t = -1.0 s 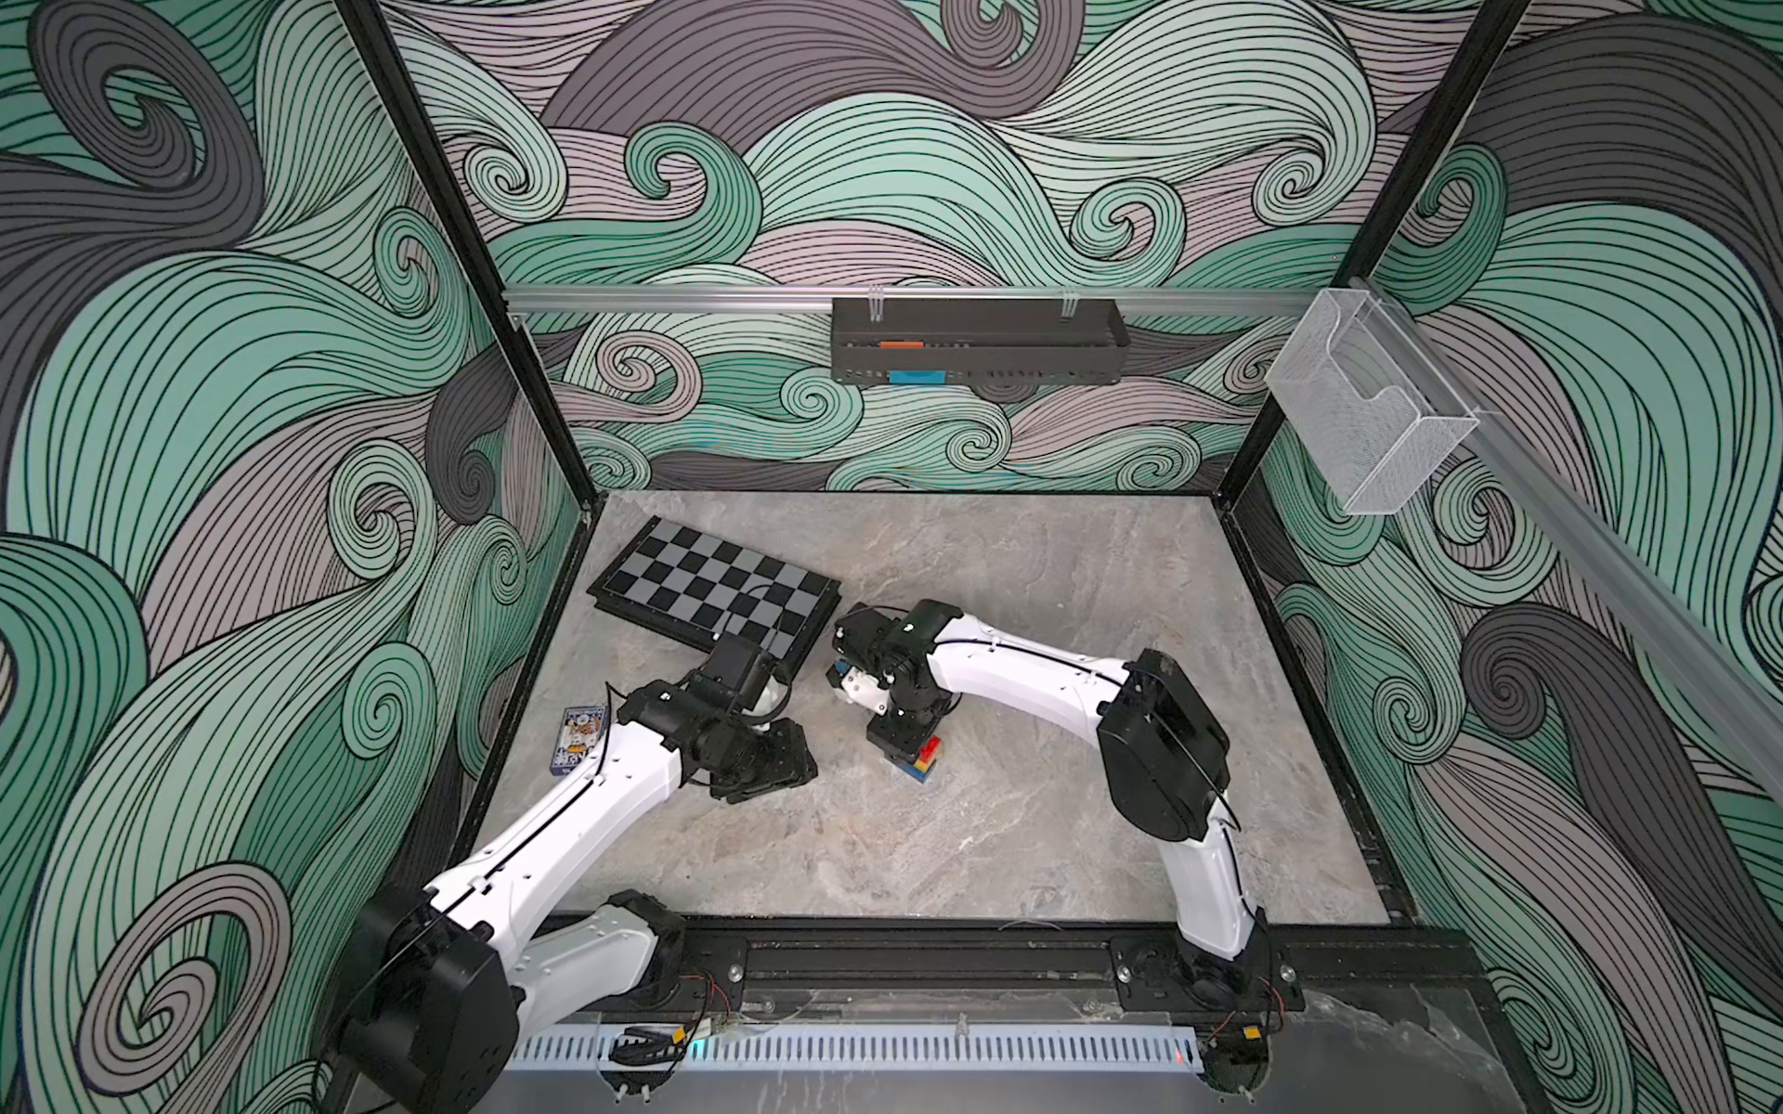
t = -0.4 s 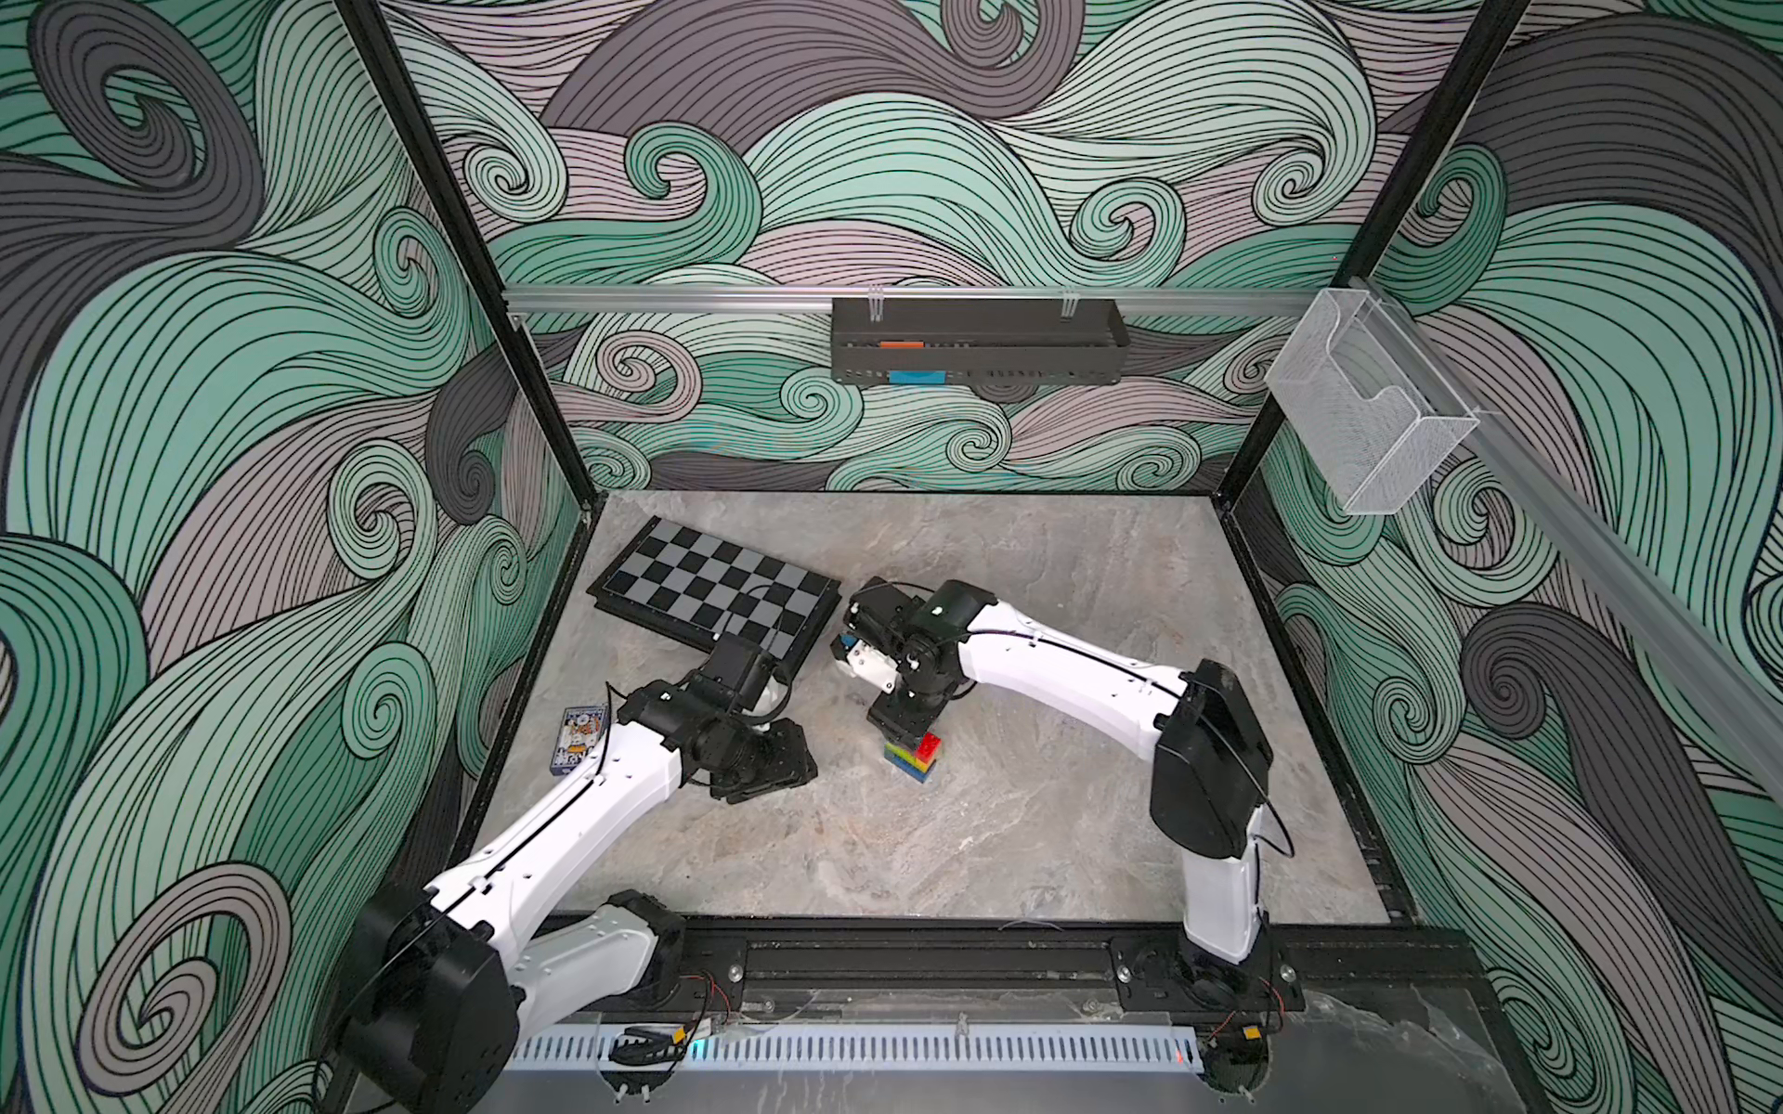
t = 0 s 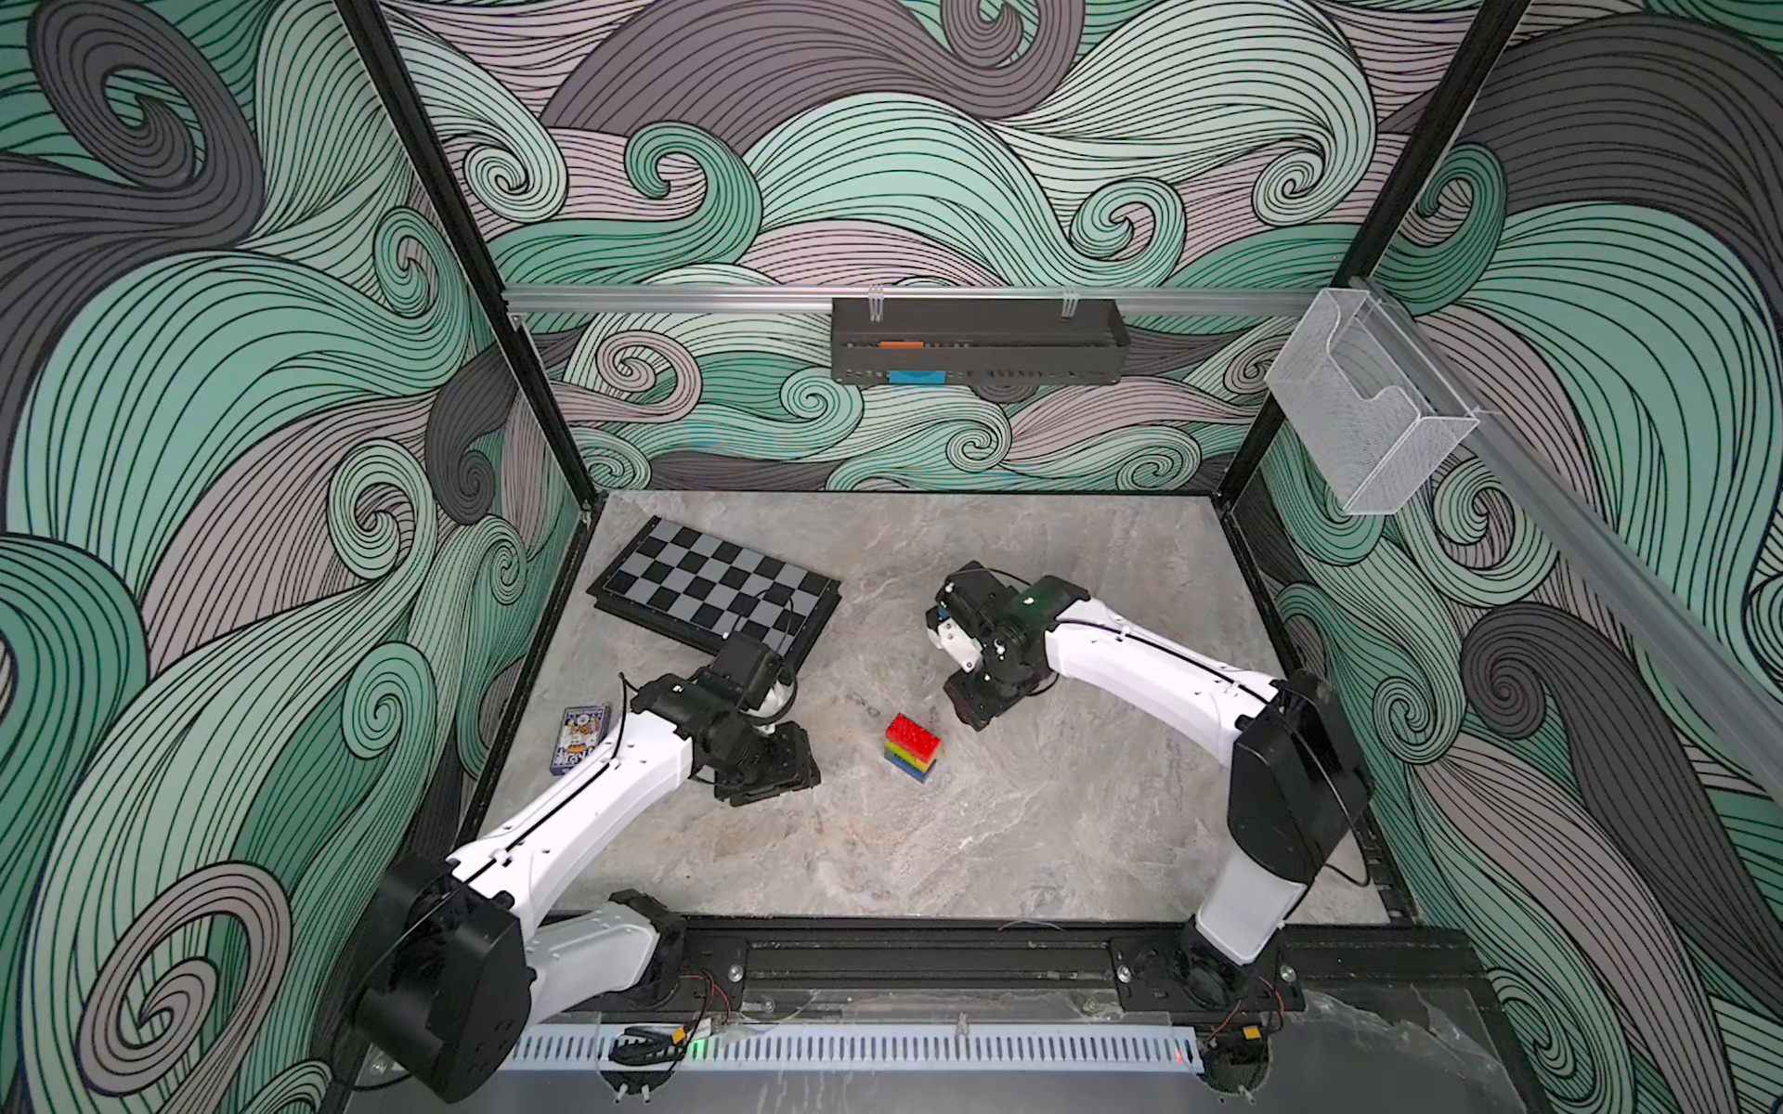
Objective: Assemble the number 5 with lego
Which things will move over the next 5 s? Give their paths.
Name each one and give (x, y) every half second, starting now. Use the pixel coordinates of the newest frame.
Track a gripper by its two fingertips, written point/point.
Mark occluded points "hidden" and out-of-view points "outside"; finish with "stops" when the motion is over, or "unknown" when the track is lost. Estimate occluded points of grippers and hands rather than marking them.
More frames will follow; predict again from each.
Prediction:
robot's left gripper: (779, 791)/(818, 780) (774, 796)/(813, 785) (772, 797)/(812, 785) (778, 799)/(823, 789) (837, 777)/(887, 779) (870, 769)/(920, 778) (886, 768)/(913, 774) (905, 758)/(931, 764) (921, 741)/(943, 740) stops
robot's right gripper: (961, 718)/(991, 696) (952, 750)/(981, 735) (933, 763)/(959, 750) (917, 802)/(944, 791) (981, 791)/(1012, 784) (1005, 807)/(1036, 800) (1007, 806)/(1038, 800) stops

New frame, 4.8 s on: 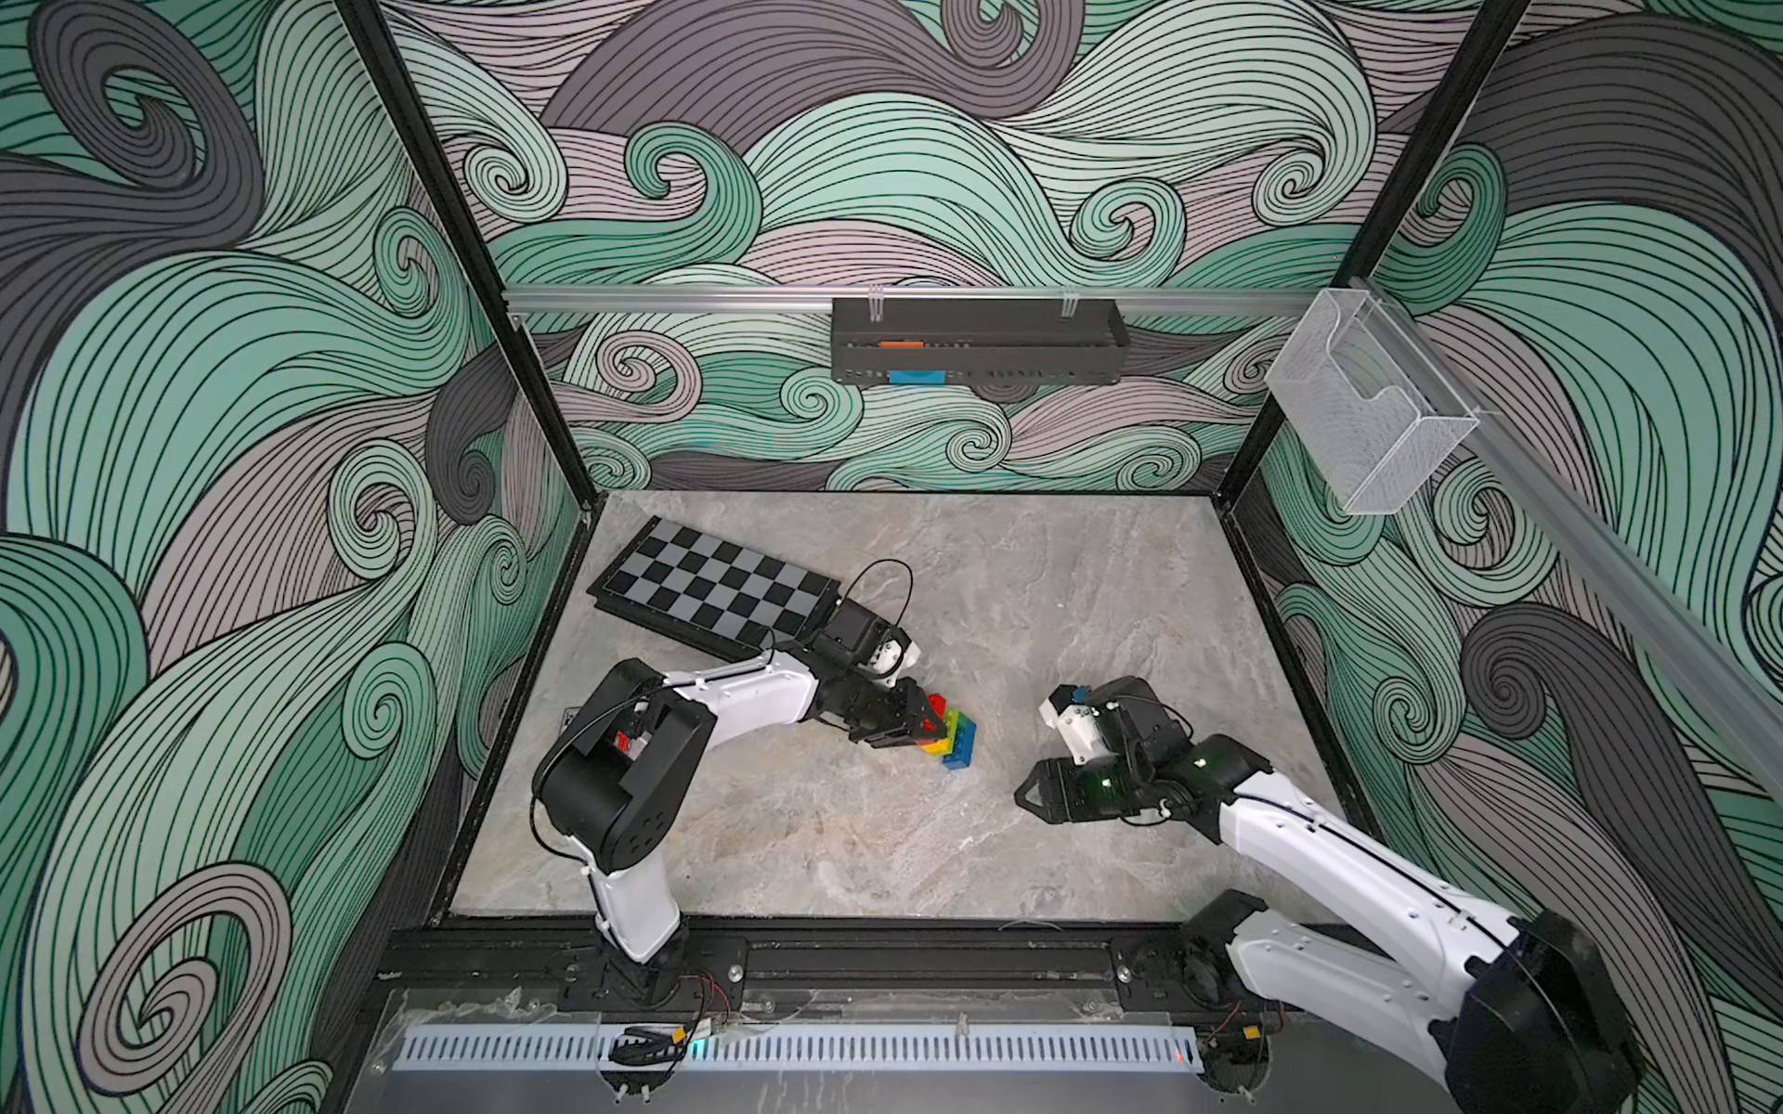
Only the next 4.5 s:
multicolored lego brick stack: (944, 732) (939, 732) (931, 735) (931, 735) (920, 745) (904, 760) stops
robot's left gripper: (924, 739)/(943, 734) (902, 735)/(932, 726) (853, 739)/(885, 728) (816, 757)/(852, 746) (813, 764)/(849, 752) (806, 763)/(843, 752) (717, 676)/(789, 658) (622, 660)/(691, 644) (646, 663)/(712, 653) (646, 651)/(713, 642)
robot's right gripper: (1017, 799)/(1048, 798) (1014, 796)/(1045, 794) (988, 733)/(1006, 733) (961, 696)/(970, 696) (959, 735)/(970, 735) (930, 773)/(945, 770) (985, 667)/(1041, 662) (1119, 679)/(1191, 687) (1091, 650)/(1157, 647) (1086, 630)/(1152, 623)

